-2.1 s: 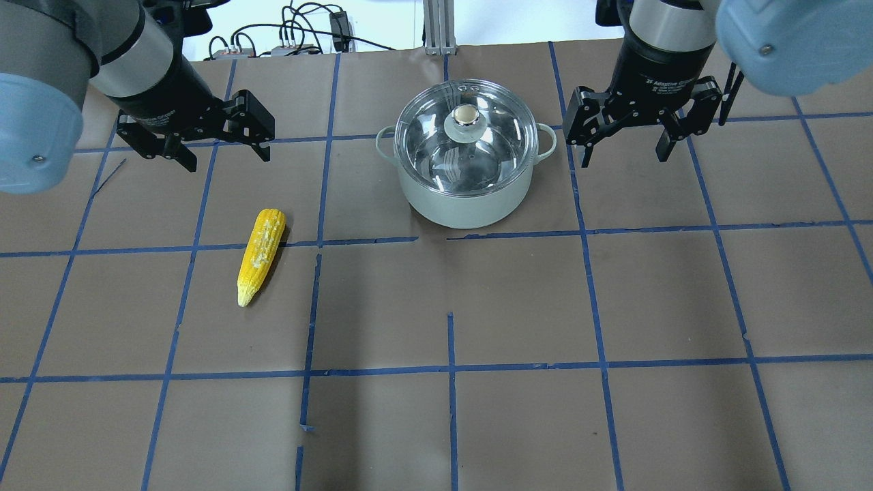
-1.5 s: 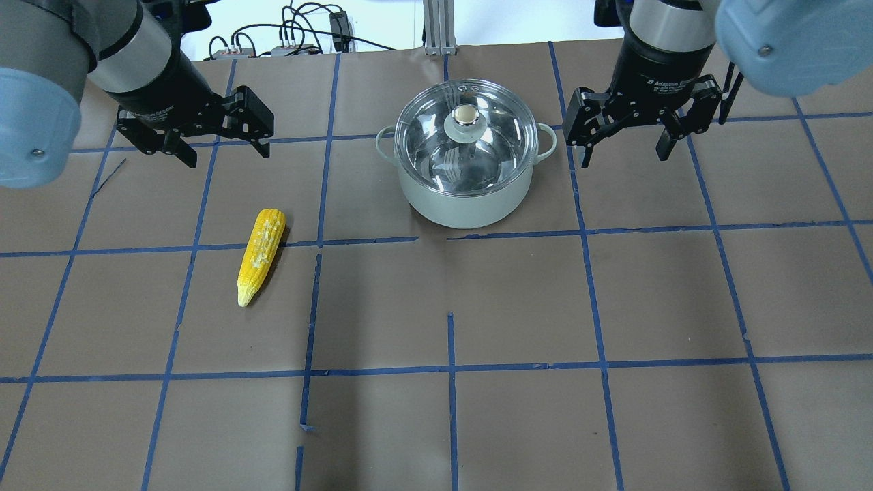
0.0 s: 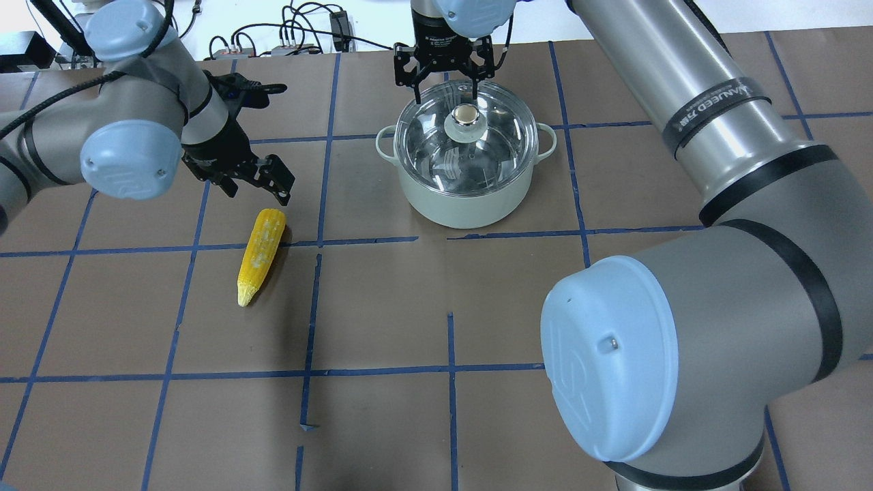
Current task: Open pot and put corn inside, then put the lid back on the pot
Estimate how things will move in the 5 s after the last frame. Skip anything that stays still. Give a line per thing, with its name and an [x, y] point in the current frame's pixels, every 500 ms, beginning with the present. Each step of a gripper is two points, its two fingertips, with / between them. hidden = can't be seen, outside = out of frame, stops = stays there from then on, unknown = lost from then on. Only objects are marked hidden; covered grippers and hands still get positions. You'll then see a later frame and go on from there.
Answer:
yellow corn cob: [261, 255] [261, 255] [261, 255] [261, 255] [260, 254] [260, 249] [258, 229] [274, 162] [347, 121] [454, 122] [464, 138]
glass pot lid with knob: [467, 135] [467, 135] [467, 135] [467, 135] [467, 134] [469, 126] [485, 116] [555, 105] [631, 110] [692, 127] [703, 131]
robot's left gripper: [236, 191]/[284, 198] [236, 225]/[281, 231] [228, 221]/[273, 227] [234, 225]/[279, 228] [239, 234]/[284, 238] [250, 238]/[279, 240] [256, 217]/[267, 218] [267, 128]/[282, 127] [387, 81]/[402, 78] [446, 106]/[459, 103] [454, 121]/[468, 118]
robot's right gripper: [423, 102]/[474, 98] [434, 110]/[484, 105] [447, 113]/[496, 109] [448, 119]/[488, 116] [449, 124]/[489, 121] [455, 120]/[483, 118] [464, 100]/[494, 98] [559, 80]/[590, 79] [646, 93]/[678, 89] [684, 107]/[716, 103] [693, 112]/[723, 108]

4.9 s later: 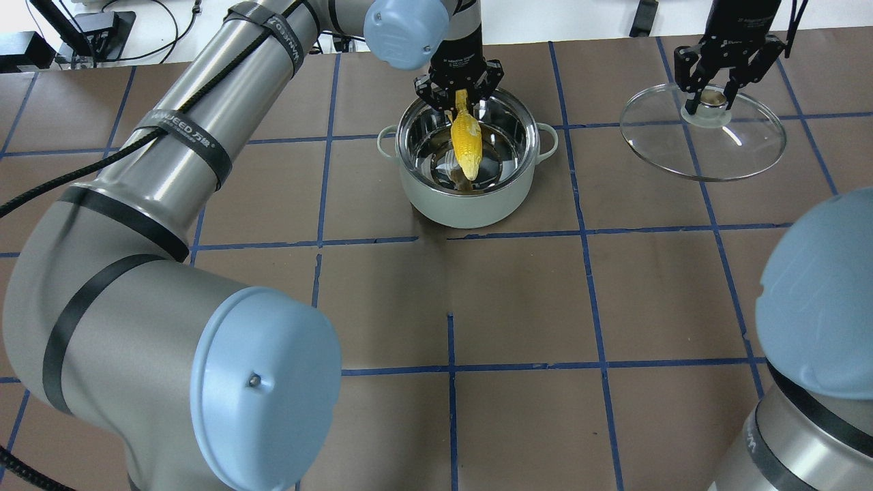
yellow corn cob: [465, 136] [459, 149] [454, 151] stops
glass pot lid with knob: [703, 131] [703, 131] [702, 131] [701, 127] [678, 116] [570, 108] [519, 113] [488, 122] [474, 127] [467, 133] [467, 137]
robot's left gripper: [454, 120]/[467, 117] [433, 116]/[477, 107] [394, 92]/[448, 85] [294, 100]/[356, 95] [248, 152]/[312, 146] [244, 166]/[309, 159] [243, 175]/[308, 169] [233, 171]/[299, 166] [222, 168]/[288, 163] stops
robot's right gripper: [693, 111]/[723, 108] [693, 110]/[724, 107] [692, 109]/[723, 106] [691, 106]/[722, 102] [671, 96]/[703, 92] [551, 88]/[582, 82] [479, 92]/[509, 89] [464, 108]/[493, 107] [462, 111]/[491, 111] [454, 121]/[482, 121] [456, 125]/[485, 124]

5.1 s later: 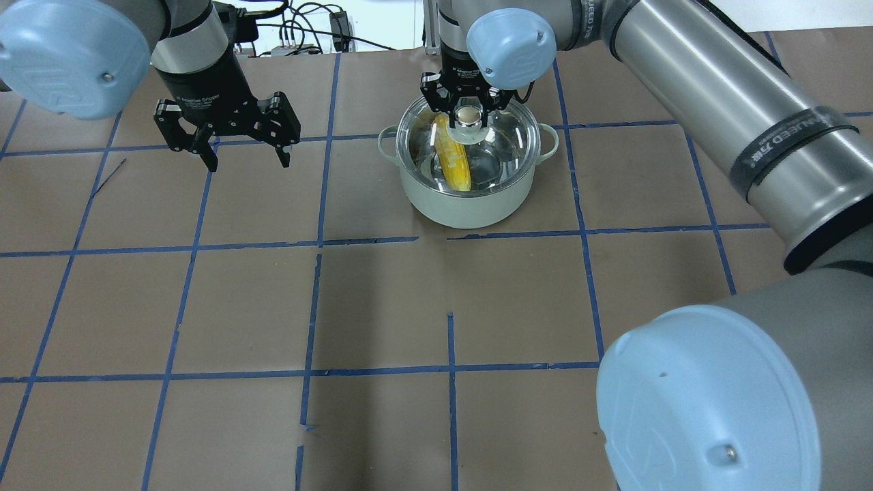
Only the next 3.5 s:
robot's right gripper: [457, 124]/[485, 124] [454, 119]/[483, 119] [454, 120]/[483, 120] [452, 119]/[486, 119] [464, 109]/[519, 108] [538, 127]/[601, 122] [601, 169]/[672, 161] [610, 174]/[684, 165]

